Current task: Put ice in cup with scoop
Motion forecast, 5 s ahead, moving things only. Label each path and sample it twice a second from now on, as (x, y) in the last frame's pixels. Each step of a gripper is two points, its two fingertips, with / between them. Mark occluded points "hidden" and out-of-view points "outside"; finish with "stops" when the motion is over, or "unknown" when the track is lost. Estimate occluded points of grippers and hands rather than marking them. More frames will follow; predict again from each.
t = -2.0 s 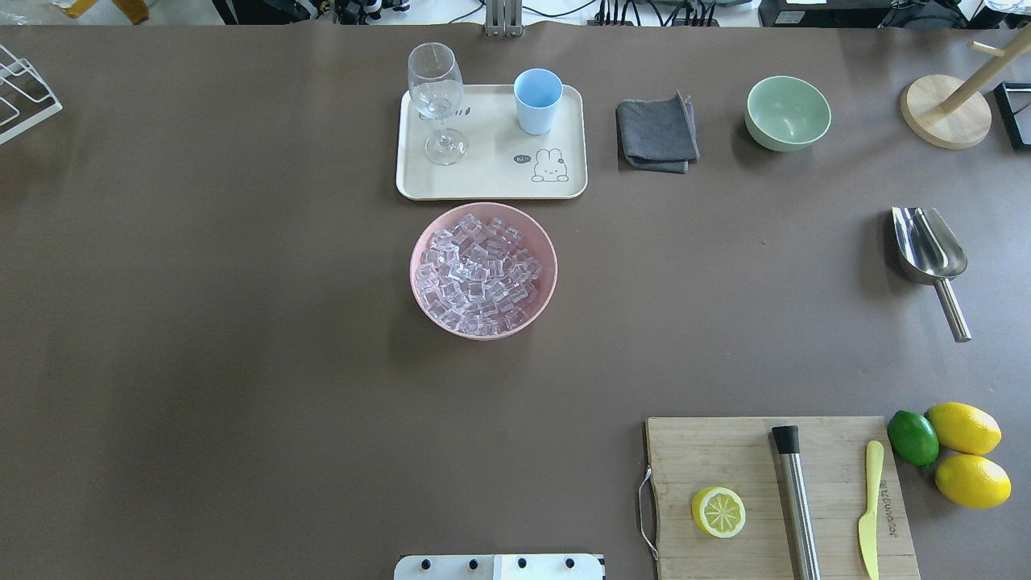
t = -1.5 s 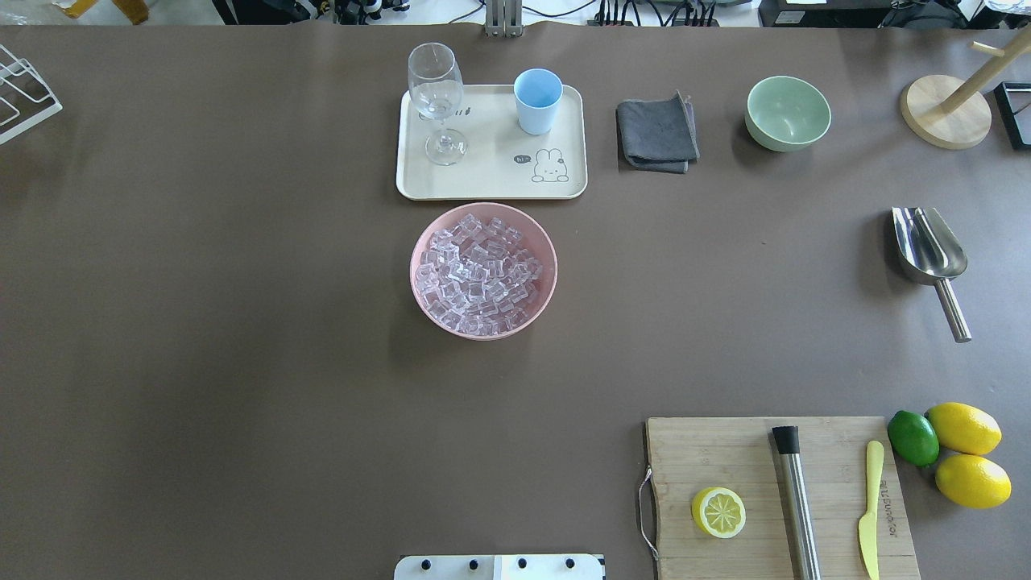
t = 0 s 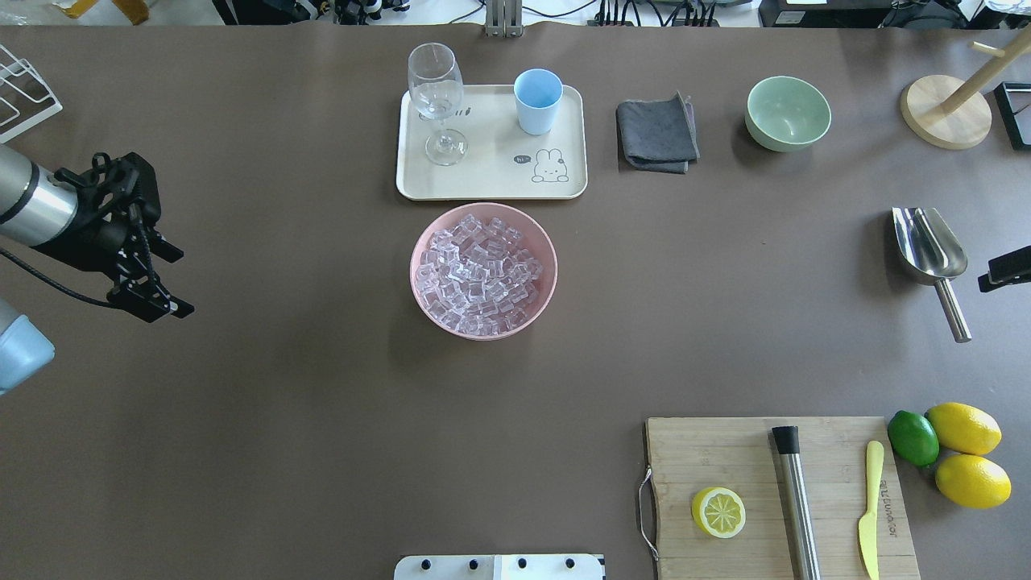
metal scoop: (933, 261) (933, 261) (933, 261) (933, 261) (933, 261) (933, 261) (933, 261) (933, 258) (932, 249) (931, 239) (934, 213)
robot's left gripper: (183, 258)/(195, 309) (266, 276)/(270, 331) (322, 281)/(322, 338) (359, 292)/(359, 350) (383, 282)/(384, 341) (404, 270)/(397, 329) (401, 257)/(400, 316) (396, 255)/(399, 312) (400, 260)/(404, 317) (404, 265)/(413, 320) (418, 271)/(428, 326)
robot's right gripper: (982, 286)/outside (957, 302)/(1017, 303) (938, 311)/(992, 310) (926, 312)/(973, 313) (931, 315)/(980, 319) (936, 325)/(984, 327) (935, 331)/(967, 331) (939, 330)/(954, 330) (937, 333)/(950, 332) (971, 314)/(984, 309) (996, 284)/(1007, 275)

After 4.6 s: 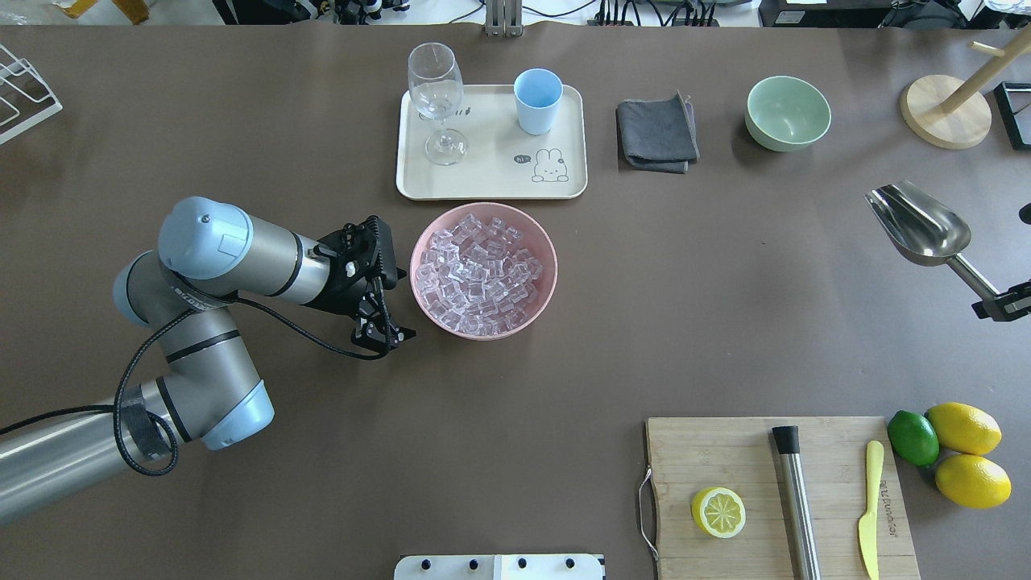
metal scoop: (931, 238) (934, 209) (924, 186) (870, 184) (788, 192) (707, 201) (655, 223) (608, 229) (574, 235) (555, 243) (544, 254)
robot's right gripper: (976, 312)/(989, 306) (996, 281)/(1007, 271) (1028, 244)/outside (960, 190)/(964, 174) (880, 193)/(880, 175) (804, 205)/(803, 187) (753, 222)/(752, 204) (697, 223)/(696, 206) (651, 215)/(650, 198) (640, 231)/(639, 214) (628, 254)/(626, 238)

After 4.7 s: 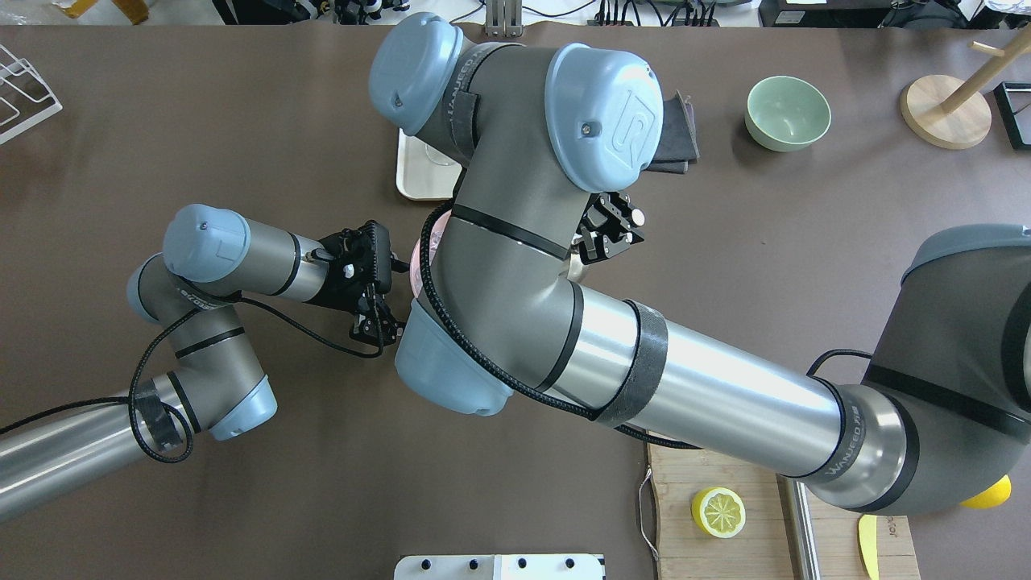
metal scoop: (551, 246) (540, 259) (535, 264) (532, 272) (533, 276) (530, 277) (525, 271) (522, 264) (527, 267) (533, 269) (539, 249)
clear ice cube: hidden hidden hidden (459, 319) (457, 319) (453, 362) (454, 424) stops
small cluster of clear ice cubes: hidden hidden hidden (477, 275) (471, 275) (467, 274) (466, 270) (469, 264) (477, 269) (484, 273) (508, 256)
robot's right gripper: (636, 240)/(634, 224) (624, 260)/(623, 244) (615, 263)/(614, 246) (608, 264)/(607, 247) (615, 270)/(615, 254) (617, 271)/(618, 255) (612, 270)/(612, 255) (614, 276)/(615, 262) (616, 297)/(617, 283) (624, 294)/(624, 280) (636, 271)/(637, 258)

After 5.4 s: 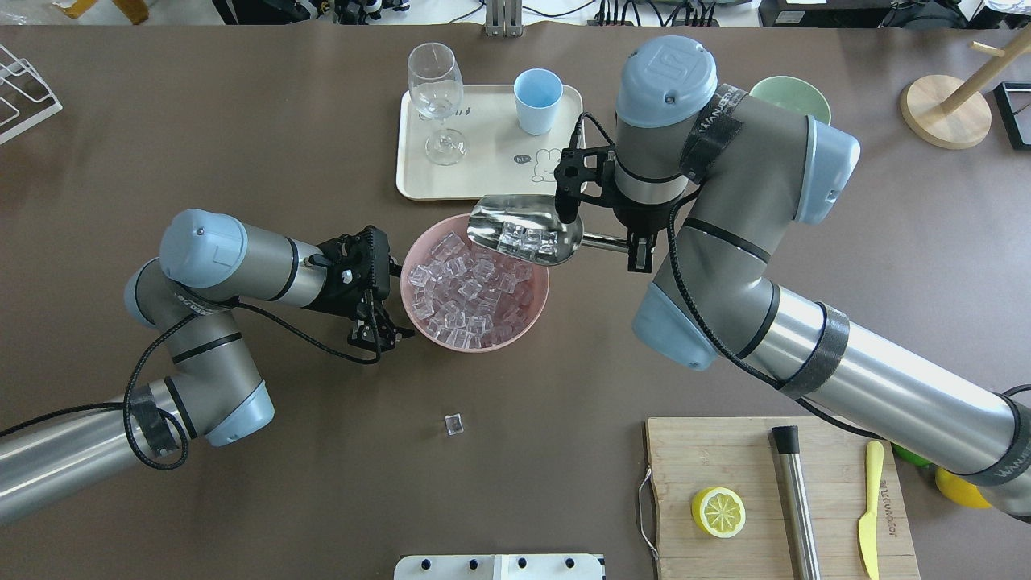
metal scoop: (543, 232) (590, 176) (649, 109) (634, 79) (622, 73) (610, 68) (603, 65) (598, 64) (595, 63) (593, 63) (637, 53)
small cluster of clear ice cubes: (527, 242) (575, 182) (633, 116) (616, 88) (607, 85) (597, 82) (576, 86) hidden hidden hidden hidden
robot's left gripper: (411, 264)/(416, 320) (408, 265)/(414, 321) (405, 267)/(411, 324) (375, 281)/(376, 342) (342, 269)/(340, 330) (290, 225)/(296, 284) (168, 174)/(189, 224) (10, 162)/(54, 187) outside outside outside
robot's right gripper: (637, 263)/(638, 250) (692, 218)/(695, 204) (739, 161)/(745, 148) (720, 122)/(726, 111) (713, 108)/(719, 97) (709, 97)/(715, 85) (703, 86)/(707, 74) (703, 81)/(708, 68) (702, 81)/(706, 68) (705, 79)/(708, 65) (742, 82)/(747, 68)

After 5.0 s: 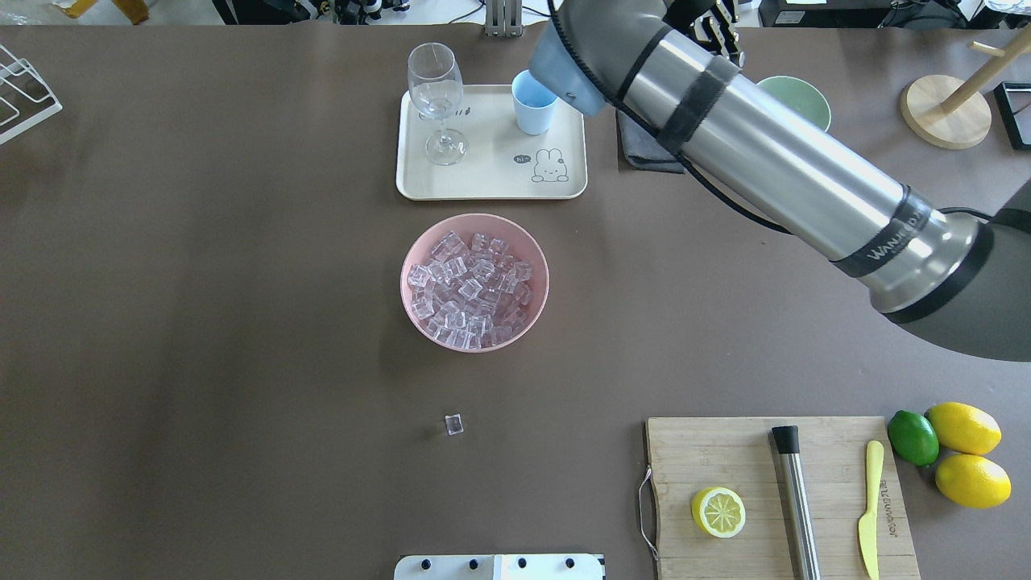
metal scoop: (625, 53) (778, 63) (954, 116) (1029, 174) (1029, 196) (1029, 209) (1029, 221) (1027, 235) (1023, 249) (1013, 259) (1012, 259)
robot's right gripper: (734, 81)/(738, 67) (857, 137)/(869, 126) (991, 223)/(1008, 218) outside outside outside outside outside outside outside outside

